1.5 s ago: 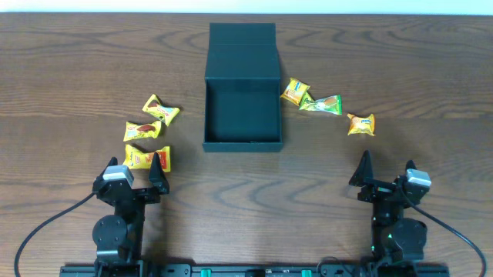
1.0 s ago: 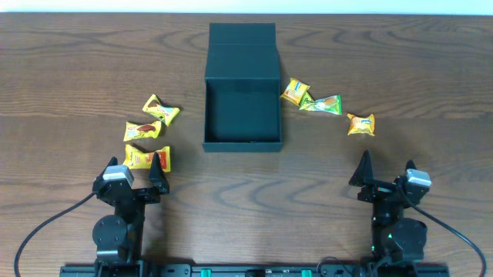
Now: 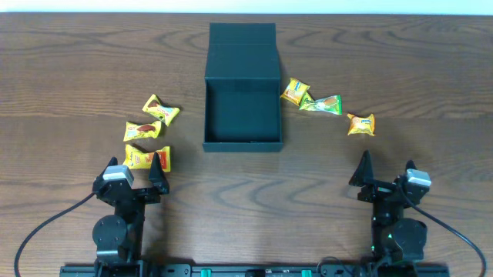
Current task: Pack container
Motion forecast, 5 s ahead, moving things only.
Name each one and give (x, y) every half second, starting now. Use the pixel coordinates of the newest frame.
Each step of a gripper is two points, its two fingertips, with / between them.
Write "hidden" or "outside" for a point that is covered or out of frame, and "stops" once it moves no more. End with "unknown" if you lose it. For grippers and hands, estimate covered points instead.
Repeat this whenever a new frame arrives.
robot's left gripper: (117, 159)/(156, 154) (117, 159)/(156, 154) (116, 154)/(157, 151) (65, 109)/(126, 108) (143, 87)/(183, 101) (169, 113)/(199, 121) (146, 166)/(178, 151) (121, 151)/(159, 135) (120, 174)/(158, 156) stops
robot's right gripper: (367, 151)/(408, 160) (367, 151)/(408, 160) (374, 146)/(417, 154) (408, 87)/(466, 98) (352, 74)/(396, 74) (341, 75)/(380, 81) (336, 76)/(370, 87) (337, 129)/(375, 135) (354, 134)/(392, 139) (347, 121)/(381, 124) (352, 117)/(384, 122)

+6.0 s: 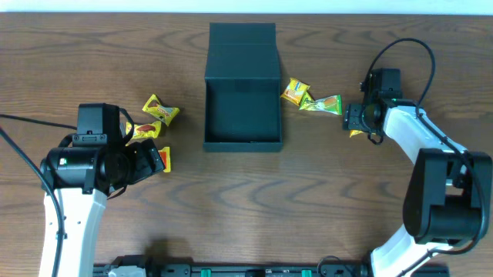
small orange snack packet: (361, 125) (359, 125) (359, 127) (354, 128) (313, 122) (273, 115) (236, 111) (229, 123) (224, 132) stops
robot's right gripper: (349, 119)/(374, 122) (349, 123)/(370, 125) (351, 125)/(368, 127) (351, 123)/(368, 124) (300, 104)/(316, 100) (252, 113)/(267, 104) (226, 114)/(240, 105) (211, 131)/(226, 127) (216, 128)/(232, 129) (213, 129)/(228, 131) (210, 129)/(229, 132)

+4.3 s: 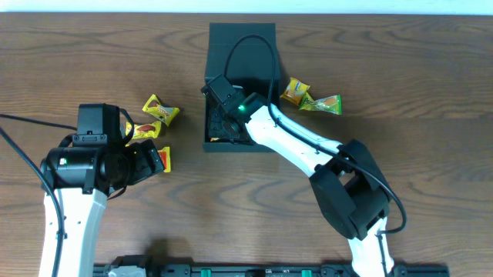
robot's left gripper: (118, 178)/(157, 161) (118, 178)/(157, 161) (118, 178)/(157, 161) (116, 179)/(155, 162) (116, 179)/(155, 162) (116, 179)/(155, 162) (116, 179)/(155, 162) (115, 179)/(154, 162) (110, 176)/(150, 161) stops
robot's right gripper: (214, 128)/(229, 130) (210, 129)/(229, 132) (211, 129)/(230, 132) (222, 122)/(241, 125) (228, 118)/(229, 118) (226, 123)/(226, 123) (219, 123)/(219, 123) (218, 123)/(220, 123) (223, 107)/(241, 100) (302, 92)/(337, 77) (313, 102)/(336, 80)

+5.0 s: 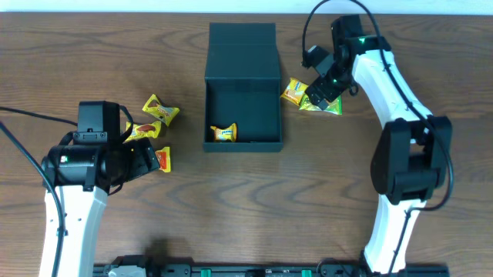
green snack packet: (321, 104) (321, 104) (321, 104) (321, 104) (321, 105) (321, 106) (292, 102) (260, 110) (254, 112) (253, 112) (256, 115)
robot's right gripper: (313, 102)/(336, 80) (315, 110)/(330, 86) (315, 110)/(325, 92) (315, 111)/(322, 99) (317, 107)/(319, 103) (316, 109)/(319, 106) (292, 99)/(295, 95) (240, 108)/(242, 102) (228, 111)/(249, 81) (236, 99)/(236, 99) (245, 98)/(245, 98)

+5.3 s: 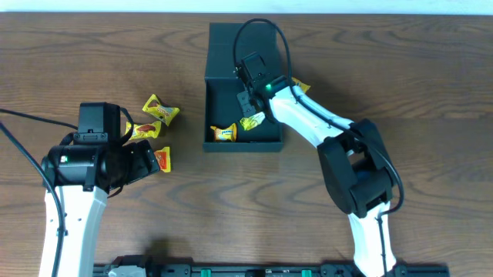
green snack packet: (258, 117) (261, 123) (262, 125) (262, 125) (264, 126) (265, 126) stops
robot's right gripper: (255, 100)/(255, 100) (264, 109)/(264, 109) (266, 107)/(266, 107) (271, 114)/(271, 114) (271, 120)/(271, 120) (252, 113)/(256, 113) (241, 122)/(241, 122) (250, 141)/(250, 141) (269, 139)/(269, 139) (259, 132)/(259, 132) (253, 101)/(253, 101)

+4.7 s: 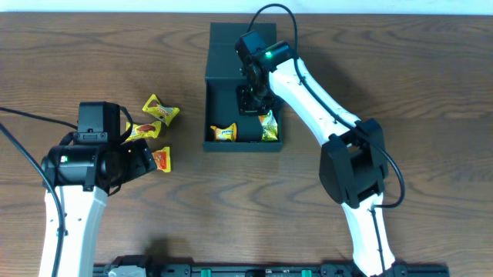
robot's left gripper: (105, 176)/(145, 159) (105, 176)/(145, 159) (104, 176)/(145, 159) (104, 176)/(144, 159) (94, 168)/(136, 154) (103, 174)/(144, 161) (120, 189)/(148, 160) (149, 177)/(149, 144) (150, 177)/(145, 149) (153, 178)/(150, 151) (159, 174)/(158, 161)
robot's right gripper: (251, 114)/(251, 114) (258, 105)/(258, 105) (264, 113)/(264, 113) (258, 98)/(258, 98) (234, 105)/(264, 88) (254, 90)/(285, 76) (302, 78)/(338, 71) (307, 81)/(344, 73) stops

